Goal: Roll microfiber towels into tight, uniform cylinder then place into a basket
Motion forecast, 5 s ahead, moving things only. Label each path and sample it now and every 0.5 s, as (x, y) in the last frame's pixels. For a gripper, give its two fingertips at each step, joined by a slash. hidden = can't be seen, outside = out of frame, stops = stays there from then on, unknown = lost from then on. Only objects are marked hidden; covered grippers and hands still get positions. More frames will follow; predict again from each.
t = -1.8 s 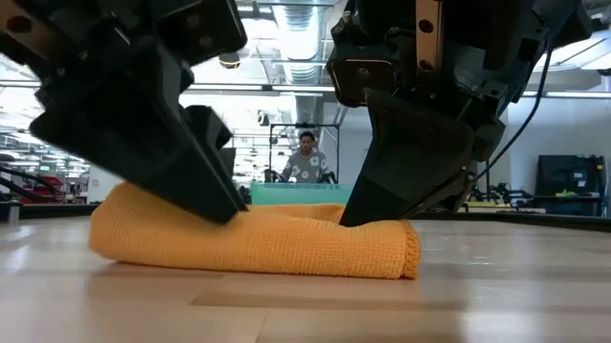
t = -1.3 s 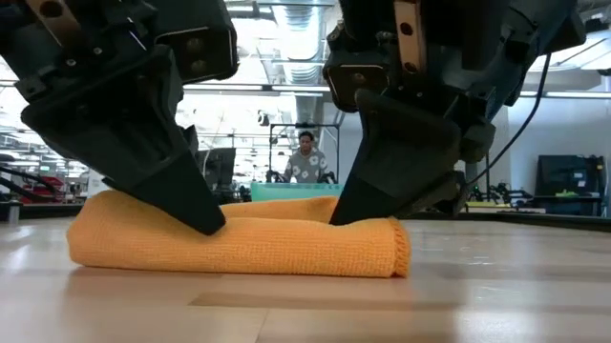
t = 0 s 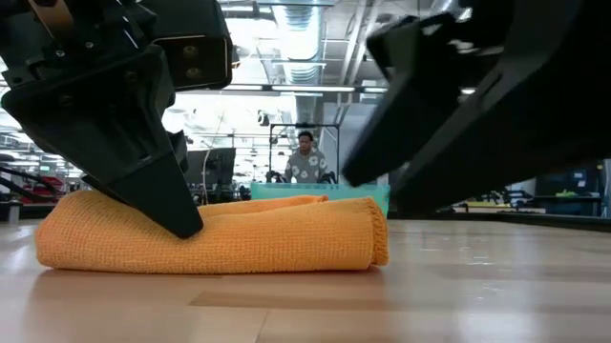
orange microfiber towel: (212, 235) (203, 235) (194, 235) (186, 236) (181, 238) (181, 240) (181, 241) (179, 241) (180, 241) (183, 241) (200, 243)
robot's left gripper: (160, 287)/(148, 286) (160, 287)/(148, 286) (163, 269)/(141, 269) (135, 255)/(102, 261) (91, 227)/(46, 238) (41, 228)/outside (55, 96)/outside (78, 161)/outside (141, 196)/(104, 202) (84, 150)/(23, 148) (109, 214)/(67, 223)
robot's right gripper: (386, 209)/(340, 181) (362, 283)/(328, 244) (339, 304)/(333, 288) (317, 298)/(319, 299) (299, 288)/(303, 292) (302, 289)/(305, 293) (298, 281)/(302, 287) (292, 277)/(296, 283) stops

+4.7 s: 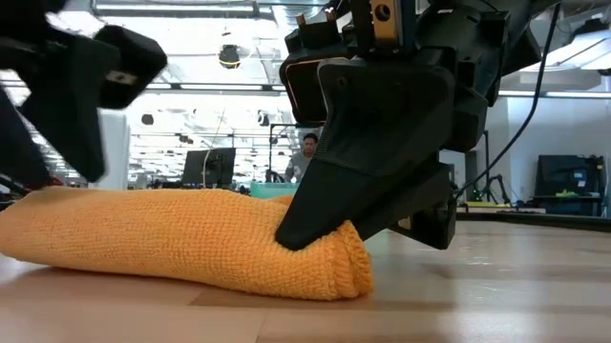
orange microfiber towel: (183, 241) (212, 244) (214, 244) (216, 246) (216, 246) (216, 246) (221, 249) (229, 247) (214, 238) (204, 232) (203, 234)
robot's left gripper: (95, 174)/(46, 180) (135, 219)/(105, 226) (127, 226)/(117, 222) (123, 163)/(90, 160) (97, 125)/(26, 120) (136, 182)/(58, 186) (150, 258)/(83, 288) (124, 288)/(114, 291) (50, 308)/(41, 303) (57, 305)/(50, 300) (68, 303)/(60, 296)
robot's right gripper: (293, 275)/(298, 282) (293, 274)/(298, 281) (294, 268)/(310, 291) (305, 272)/(321, 297) (302, 271)/(318, 296) (301, 270)/(317, 295) (302, 269)/(318, 295) (323, 272)/(333, 298) (303, 231)/(312, 285) (324, 53)/(320, 134) (245, 56)/(252, 136)

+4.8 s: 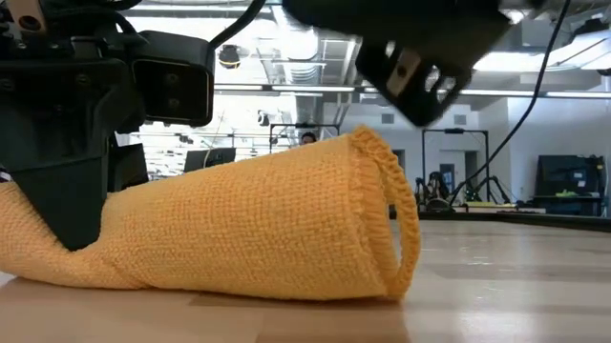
orange microfiber towel: (204, 229) (200, 241) (197, 241) (196, 238) (207, 229) (212, 225) (219, 235) (223, 241) (223, 242) (225, 242) (228, 238)
robot's left gripper: (64, 304)/(56, 298) (70, 302)/(63, 295) (70, 301)/(63, 294) (94, 296)/(76, 280) (90, 223)/(55, 197) (137, 44)/(99, 1) (168, 185)/(145, 171) (132, 285)/(114, 288) (120, 294)/(106, 295) (111, 299)/(99, 299) (114, 299)/(104, 297)
robot's right gripper: outside/(268, 17) (260, 201)/(273, 228) (271, 236)/(290, 255) (300, 269)/(318, 281) (311, 278)/(320, 283) (311, 279)/(317, 282) (311, 279)/(317, 283) (309, 279)/(315, 283) (304, 275)/(319, 286) (294, 260)/(315, 279) (385, 173)/(390, 188)

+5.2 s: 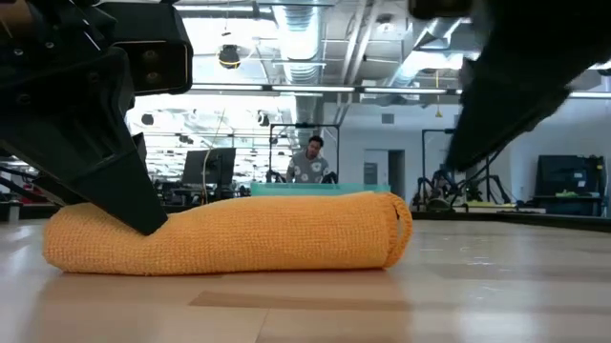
orange microfiber towel: (228, 235) (228, 235) (229, 238) (231, 241) (231, 244) (222, 243) (210, 242) (211, 243) (251, 224) (277, 194) (297, 163)
robot's left gripper: (115, 299)/(104, 297) (117, 297)/(107, 295) (124, 293)/(113, 290) (127, 292)/(115, 290) (153, 242)/(137, 240) (154, 143)/(136, 130) (164, 216)/(137, 199) (141, 282)/(113, 273) (163, 231)/(159, 228) (234, 189)/(233, 187) (274, 148)/(274, 147)
robot's right gripper: (437, 163)/(435, 176) (339, 122)/(351, 152) (280, 198)/(302, 229) (303, 253)/(317, 276) (322, 310)/(324, 314) (320, 310)/(322, 313) (316, 307)/(318, 311) (315, 307)/(317, 311) (316, 243)/(317, 246) (313, 190)/(315, 191) (314, 153)/(315, 154)

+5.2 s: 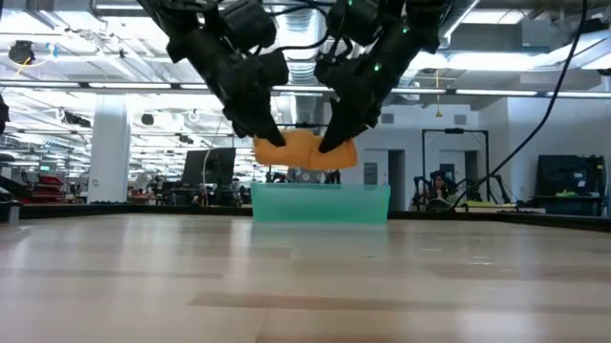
orange microfiber towel: (305, 151) (310, 160) (317, 187) (319, 196) (320, 205) stops
robot's left gripper: (283, 147)/(284, 146) (292, 152)/(292, 152) (292, 185)/(292, 185) (288, 192)/(288, 193) (281, 190)/(283, 193) (287, 166)/(288, 167) (282, 138)/(282, 135) (255, 126)/(256, 122) (197, 97)/(191, 89) (160, 81)/(160, 81) (146, 61)/(146, 61)
robot's right gripper: (317, 149)/(318, 149) (320, 156)/(321, 156) (330, 180)/(330, 180) (331, 195)/(331, 194) (332, 197)/(336, 194) (338, 185)/(343, 182) (352, 138)/(356, 140) (376, 123)/(375, 128) (407, 76)/(399, 87) (445, 58)/(434, 72) (487, 53)/(471, 74)

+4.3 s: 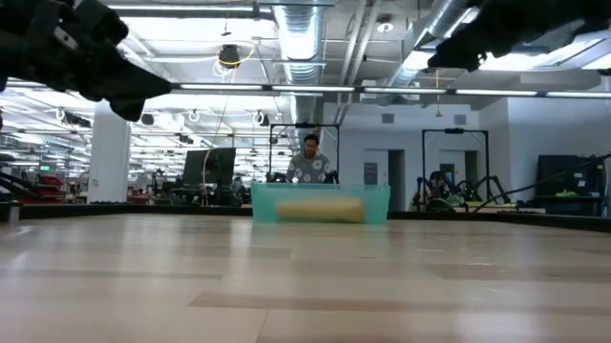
robot's left gripper: (172, 85)/(172, 85) (151, 63)/(150, 63) (151, 66)/(151, 66) (137, 57)/(137, 57) stops
robot's right gripper: (431, 52)/(421, 65) (469, 74)/(456, 91) (501, 43)/(481, 66) (485, 75)/(466, 95) stops

